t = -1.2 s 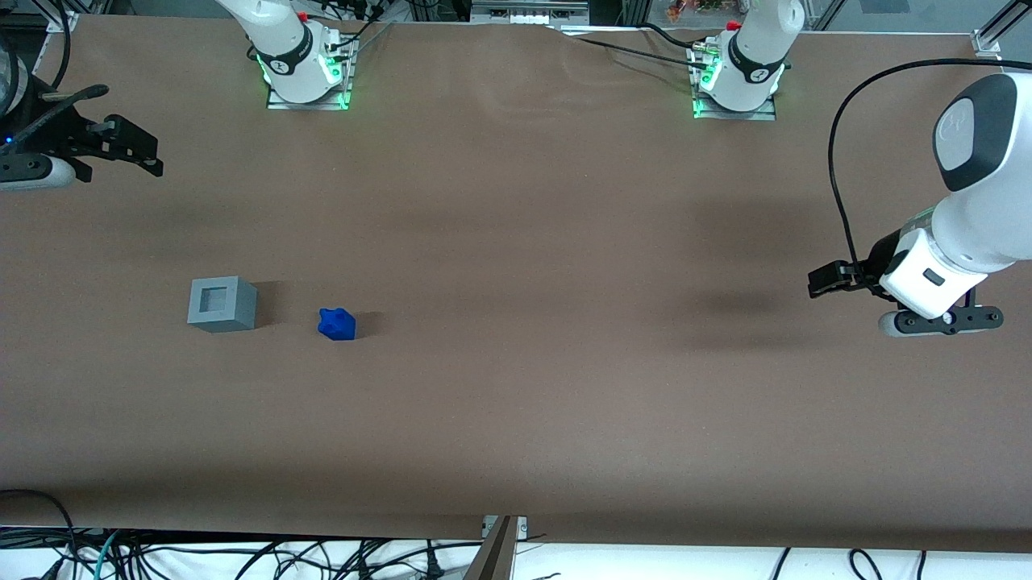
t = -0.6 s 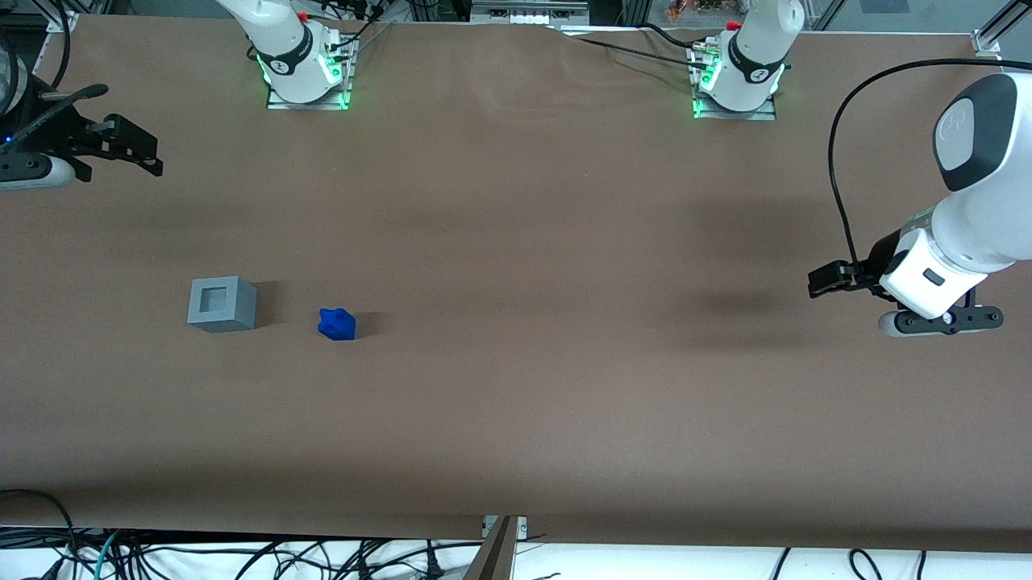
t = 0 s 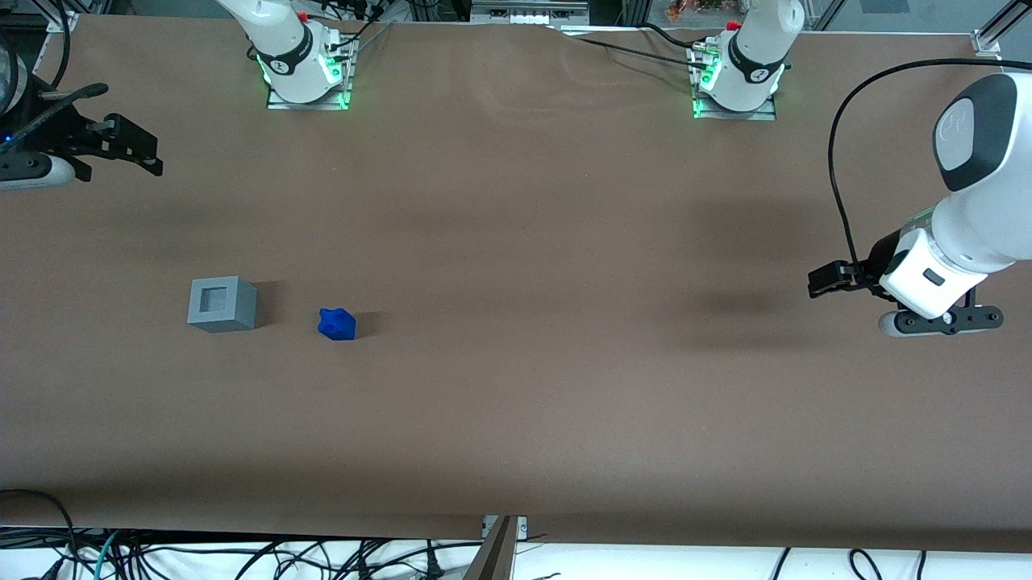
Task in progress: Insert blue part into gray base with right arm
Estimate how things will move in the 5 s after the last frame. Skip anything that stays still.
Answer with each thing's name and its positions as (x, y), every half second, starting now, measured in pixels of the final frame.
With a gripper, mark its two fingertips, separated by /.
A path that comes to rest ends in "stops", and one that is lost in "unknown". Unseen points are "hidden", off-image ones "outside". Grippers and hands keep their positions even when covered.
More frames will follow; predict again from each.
blue part: (337, 324) (337, 324) (337, 324) (337, 324) (337, 324) (337, 324) (326, 322) (308, 318) (290, 314) (221, 293) (195, 284)
gripper: (94, 176)/(158, 171) (93, 176)/(158, 170) (129, 187)/(191, 182) (185, 219)/(243, 215) (273, 282)/(320, 281) (306, 308)/(348, 309) (317, 318)/(356, 320) (327, 327)/(353, 328) (274, 315)/(298, 312) (175, 288)/(201, 281) (180, 284)/(205, 278)

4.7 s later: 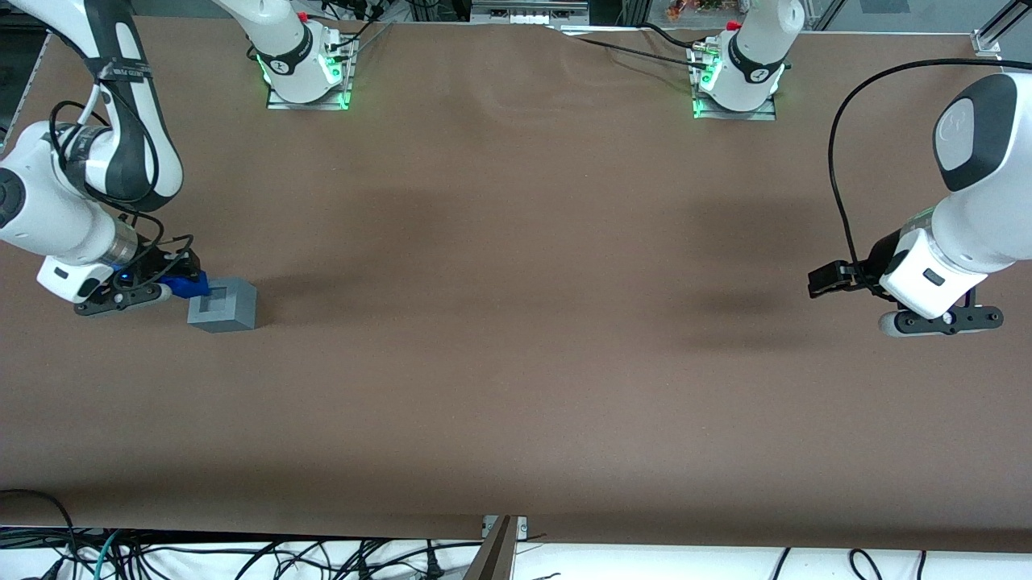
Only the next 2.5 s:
blue part: (190, 284) (199, 285) (206, 292) stops
gripper: (170, 285)/(196, 279) (181, 285)/(206, 279) (188, 292)/(212, 286) (189, 298)/(213, 293) (191, 305)/(223, 300) (164, 304)/(212, 296)

